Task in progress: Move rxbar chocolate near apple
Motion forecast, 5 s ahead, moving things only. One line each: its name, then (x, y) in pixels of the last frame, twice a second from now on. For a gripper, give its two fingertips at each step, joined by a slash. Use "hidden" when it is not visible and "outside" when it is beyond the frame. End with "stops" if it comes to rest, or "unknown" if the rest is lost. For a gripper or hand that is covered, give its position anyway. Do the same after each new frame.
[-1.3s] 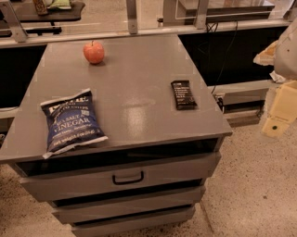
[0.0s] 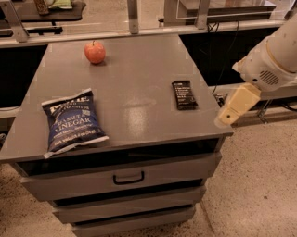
black RXBAR chocolate bar: (184, 95) (184, 95) (184, 95) (184, 95) (184, 95) (183, 94) (182, 92) (181, 89) (179, 80) (174, 70) (163, 64)
robot gripper with yellow fingers: (219, 124)/(233, 68) (201, 117)/(219, 71) (183, 109)/(205, 73) (168, 105)/(194, 77) (167, 105)/(190, 81) (169, 103)/(186, 84) (172, 100)/(182, 87) (174, 96)/(179, 87) (172, 86)/(178, 77) (168, 76)/(173, 67) (157, 70)/(162, 60)

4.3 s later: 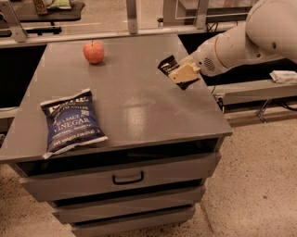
black RXBAR chocolate bar: (178, 73) (167, 66) (150, 57) (134, 50) (127, 51) (122, 54) (119, 58) (118, 61) (119, 64) stops
robot gripper with yellow fingers: (172, 78)/(177, 69) (161, 72)/(166, 62) (145, 63)/(149, 54) (129, 55)/(134, 46) (123, 56)/(128, 47) (117, 59)/(122, 50) (115, 63)/(120, 53) (113, 66)/(121, 53) (111, 70)/(125, 47) (113, 70)/(133, 40) (138, 65)/(156, 31)

